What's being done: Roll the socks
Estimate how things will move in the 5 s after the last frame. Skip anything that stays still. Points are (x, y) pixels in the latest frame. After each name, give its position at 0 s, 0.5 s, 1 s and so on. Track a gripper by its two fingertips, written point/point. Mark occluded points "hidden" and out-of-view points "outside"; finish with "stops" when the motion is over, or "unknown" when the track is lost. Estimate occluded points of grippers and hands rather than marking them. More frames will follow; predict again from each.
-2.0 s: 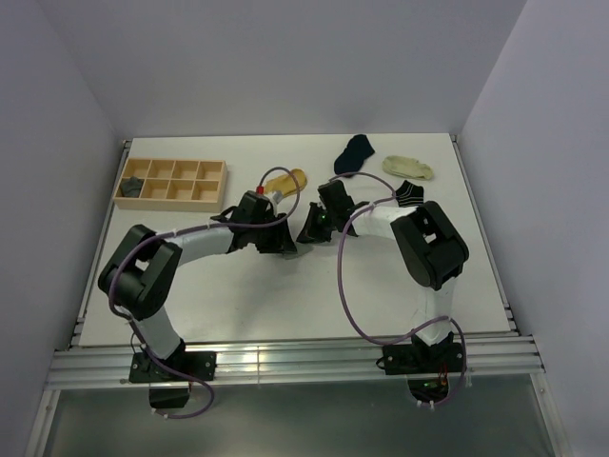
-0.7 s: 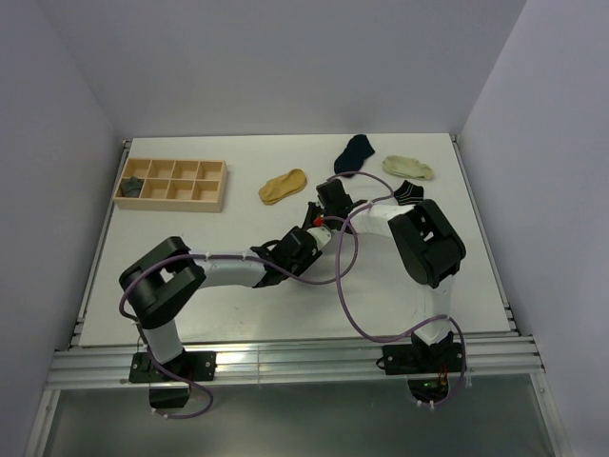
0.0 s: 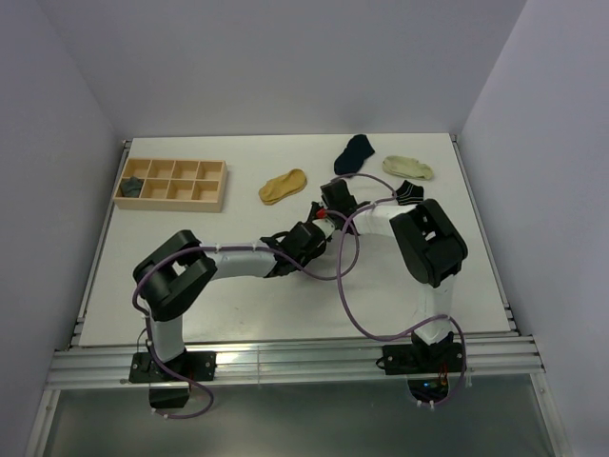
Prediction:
light grey sock: hidden hidden hidden (274, 231) (234, 215) (186, 201) (156, 193) (156, 193) hidden hidden hidden
robot's left gripper: (291, 246)/(300, 254) (293, 240)/(302, 245) (291, 236)/(302, 240) (288, 235)/(294, 236) (234, 206)/(240, 206) (161, 185)/(166, 182) (151, 190)/(156, 187) (154, 193)/(158, 190) (158, 195)/(162, 191) stops
robot's right gripper: (298, 241)/(298, 241) (319, 227)/(322, 228) (352, 235)/(355, 237) (372, 231)/(374, 233) (381, 223)/(389, 228) (396, 212)/(419, 222) (397, 216)/(420, 227) (397, 216)/(419, 228) stops

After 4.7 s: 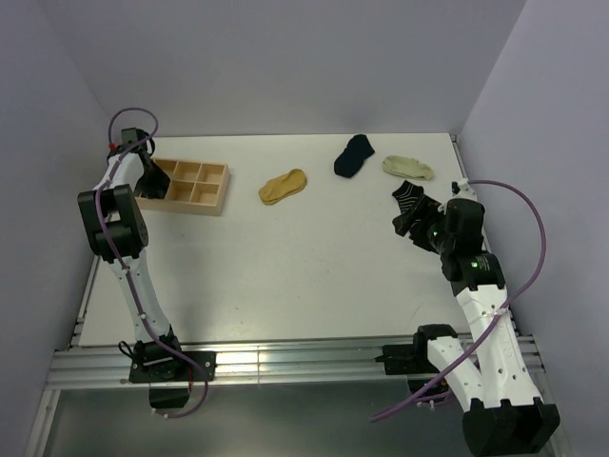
mustard yellow sock: (283, 186) (283, 186) (283, 186) (283, 186) (283, 186) (283, 186) (284, 189) (285, 194) (288, 201) (303, 237) (305, 242)
robot's left gripper: (158, 197)/(166, 190) (154, 200)/(165, 191) (150, 202)/(162, 192) (149, 197)/(159, 189) (154, 203)/(162, 197) (143, 189)/(163, 174) (226, 159)/(252, 151) (276, 181)/(300, 178) (281, 206)/(304, 202) (298, 242)/(325, 237) (239, 226)/(266, 215)
robot's right gripper: (395, 220)/(418, 231) (395, 220)/(417, 231) (394, 221)/(416, 231) (393, 223)/(414, 233) (392, 225)/(413, 235) (390, 225)/(412, 235) (387, 224)/(409, 233) (387, 227)/(409, 236) (385, 233)/(406, 241) (378, 238)/(396, 243) (329, 240)/(339, 240)

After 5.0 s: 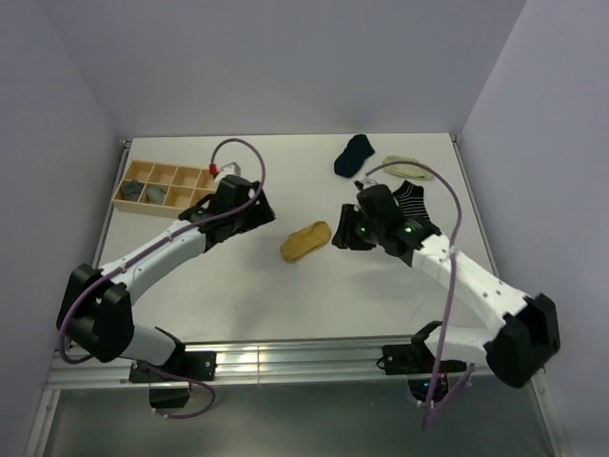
mustard yellow sock: (305, 242) (305, 243) (303, 254) hidden (305, 255) (305, 255) (305, 255) (302, 258) (301, 262) (299, 266) (298, 271)
robot's left gripper: (246, 224)/(272, 214) (209, 257)/(236, 246) (210, 255)/(237, 245) (196, 247)/(225, 236) (195, 246)/(224, 234) (196, 247)/(224, 234) (196, 247)/(224, 235) (199, 248)/(226, 236) (216, 258)/(241, 245) (238, 273)/(260, 262) (259, 280)/(275, 270)
robot's right gripper: (332, 241)/(343, 242) (299, 241)/(308, 240) (302, 261)/(311, 258) (284, 265)/(295, 256) (287, 276)/(296, 267) (284, 274)/(292, 264) (283, 277)/(290, 269) (282, 275)/(282, 275) (272, 286)/(272, 286) (278, 286)/(278, 286) (280, 284)/(280, 284)

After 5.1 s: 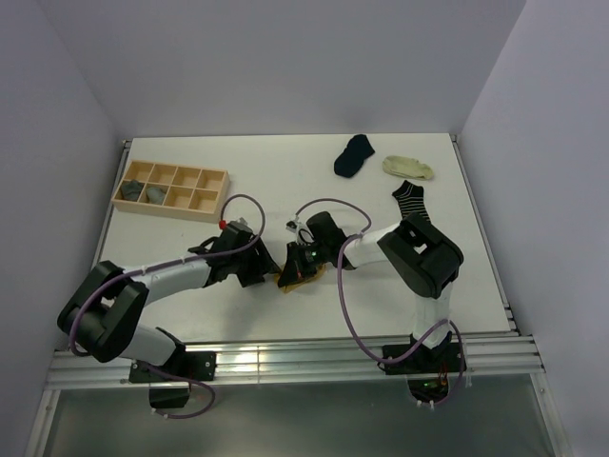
robot's left gripper: (264, 279)/(279, 270) (277, 274)/(277, 274) (270, 270)/(270, 270) (265, 270)/(265, 270) (265, 270)/(265, 270) (266, 269)/(266, 269) (257, 270)/(266, 264) (253, 269)/(262, 263) (262, 277)/(268, 274) (268, 278)/(275, 274) (268, 275)/(277, 270)
robot's right gripper: (280, 283)/(280, 283) (280, 281)/(280, 281) (271, 275)/(277, 271) (269, 282)/(276, 276) (266, 288)/(273, 281) (269, 279)/(269, 279) (276, 281)/(276, 281) (278, 280)/(278, 280) stops

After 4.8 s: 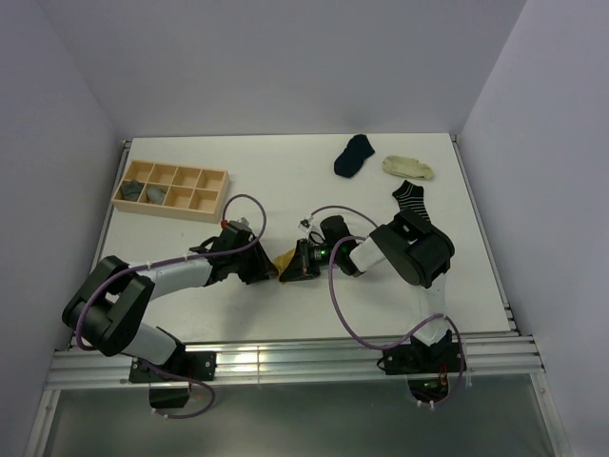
mustard yellow sock: (295, 264) (296, 262) (297, 261) (296, 261) (296, 261) (293, 262) (290, 263) (290, 264) (289, 263) (287, 264) (283, 270)
robot's left gripper: (268, 276)/(277, 271) (271, 270)/(277, 267) (278, 263)/(278, 263) (275, 263)/(275, 263) (272, 264)/(272, 264) (270, 264)/(271, 264) (267, 267)/(267, 267) (266, 267)/(266, 267) (264, 266)/(264, 266) (260, 266)/(263, 265) (239, 269)/(257, 257)
robot's right gripper: (281, 278)/(281, 278) (280, 277)/(280, 277) (283, 272)/(286, 272) (284, 269)/(287, 268) (275, 270)/(277, 269) (286, 263)/(289, 263) (272, 271)/(277, 268) (266, 276)/(272, 271) (263, 274)/(268, 270) (267, 271)/(267, 271) (274, 284)/(274, 284)

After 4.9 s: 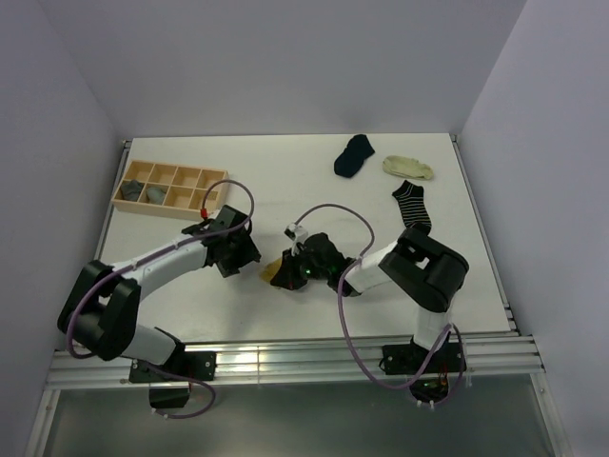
mustard yellow sock: (283, 269) (287, 271) (291, 270) (292, 270) (293, 271) stops
robot's left gripper: (239, 270)/(257, 259) (245, 280)/(262, 269) (257, 283)/(273, 272) (272, 278)/(276, 276) (277, 275)/(277, 275) (277, 276)/(277, 276) (277, 276)/(277, 276) (276, 273)/(276, 273) (263, 279)/(275, 272) (258, 282)/(275, 271) (268, 279)/(283, 270)
robot's right gripper: (272, 282)/(272, 282) (281, 284)/(281, 284) (283, 283)/(283, 283) (283, 283)/(283, 283) (288, 275)/(291, 275) (282, 281)/(287, 277) (280, 283)/(285, 280) (278, 280)/(279, 279) (283, 283)/(283, 283) stops

